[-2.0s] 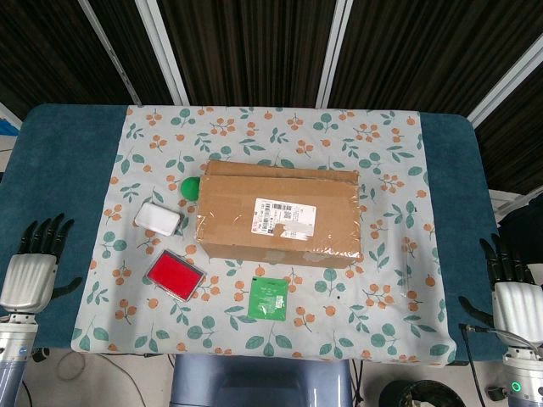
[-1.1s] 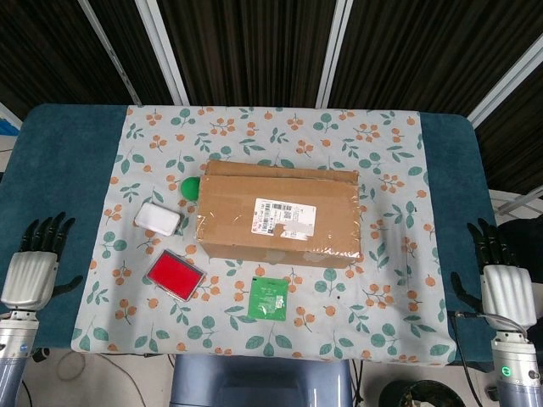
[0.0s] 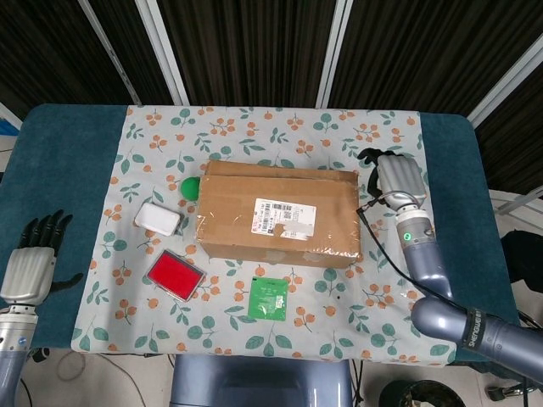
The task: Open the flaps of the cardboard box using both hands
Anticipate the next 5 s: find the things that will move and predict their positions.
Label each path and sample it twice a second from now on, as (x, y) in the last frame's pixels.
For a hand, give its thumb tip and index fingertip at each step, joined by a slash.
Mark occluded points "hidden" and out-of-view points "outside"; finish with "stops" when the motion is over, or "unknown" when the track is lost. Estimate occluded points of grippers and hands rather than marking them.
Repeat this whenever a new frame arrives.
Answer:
cardboard box: (279, 215) (279, 215) (279, 215) (279, 215) (279, 215) (278, 215) (278, 215) (275, 234) (276, 229) (277, 223) (277, 223)
left robot hand: (81, 275)/(71, 215) (81, 274)/(70, 215) (81, 274)/(70, 215) (82, 274)/(70, 215) (83, 275)/(71, 215) (84, 276)/(73, 216) (85, 276)/(74, 216) (85, 276)/(74, 216) (85, 275)/(74, 216) (86, 273)/(78, 213) (110, 260)/(105, 199)
right robot hand: (371, 190)/(358, 158) (353, 195)/(342, 170) (348, 198)/(338, 178) (333, 200)/(321, 177) (319, 204)/(304, 182) (311, 217)/(295, 196) (302, 231)/(285, 215) (289, 247)/(272, 237) (305, 227)/(291, 217) (387, 228)/(393, 180) (449, 252)/(474, 193)

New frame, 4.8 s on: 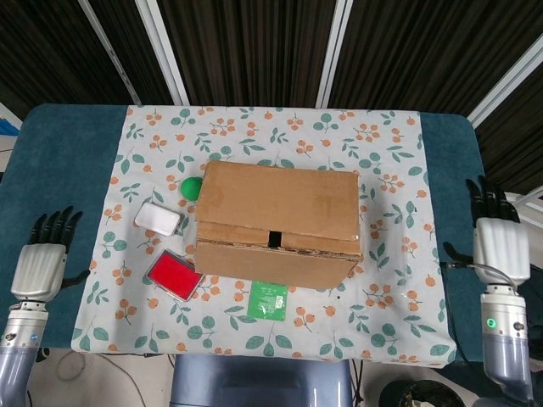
cardboard box: (277, 223) (277, 223) (277, 223) (277, 223) (277, 221) (280, 204) (279, 211) (277, 219) stops
left robot hand: (89, 271)/(81, 212) (133, 247)/(132, 184) (182, 235)/(192, 176) (222, 223)/(243, 167) (231, 198)/(257, 139) (241, 151)/(260, 97) (250, 127)/(267, 79) (242, 152)/(265, 101) (165, 199)/(176, 141) (98, 246)/(92, 184) (85, 263)/(72, 202)
right robot hand: (445, 243)/(467, 180) (454, 263)/(482, 208) (454, 266)/(486, 212) (451, 267)/(485, 215) (453, 263)/(489, 212) (455, 266)/(491, 216) (456, 267)/(492, 217) (454, 270)/(489, 220) (453, 267)/(486, 215) (440, 259)/(462, 198) (374, 220)/(358, 173)

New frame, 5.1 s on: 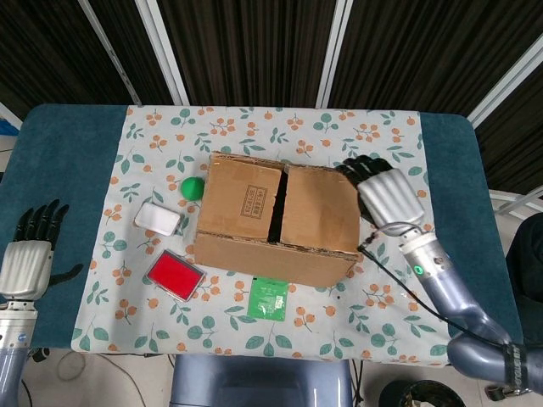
cardboard box: (277, 219) (277, 219) (277, 219) (277, 219) (279, 218) (279, 218) (279, 217) (291, 211) (294, 209) (294, 209) (303, 209)
right robot hand: (361, 212)/(337, 168) (291, 210)/(269, 185) (276, 216)/(256, 198) (278, 220)/(260, 206) (287, 219)/(274, 209) (292, 213)/(279, 203) (302, 202)/(288, 191) (325, 191)/(312, 179) (337, 188)/(323, 175) (353, 183)/(338, 167) (389, 179)/(372, 159)

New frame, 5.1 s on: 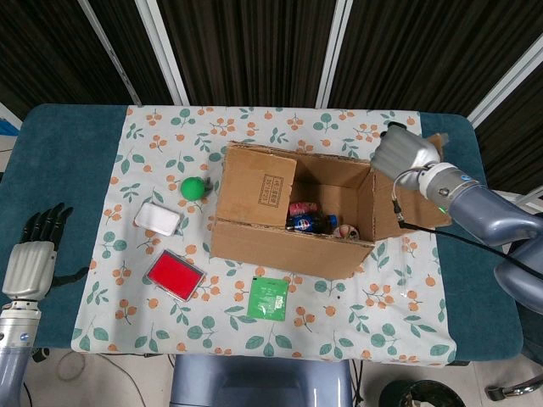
cardboard box: (305, 209) (300, 211) (299, 211) (299, 211) (299, 211) (299, 211) (298, 211) (294, 212) (294, 211) (293, 210) (289, 208)
left robot hand: (88, 269)/(73, 208) (89, 268)/(74, 207) (102, 265)/(97, 206) (153, 236)/(170, 190) (218, 216)/(245, 187) (278, 215)/(303, 196) (294, 225)/(317, 206) (286, 227)/(312, 206) (281, 219)/(311, 194) (262, 204)/(291, 179) (205, 191)/(232, 165)
right robot hand: (397, 178)/(380, 158) (430, 183)/(408, 159) (464, 206)/(453, 154) (475, 255)/(488, 204) (475, 262)/(496, 213) (476, 264)/(497, 216) stops

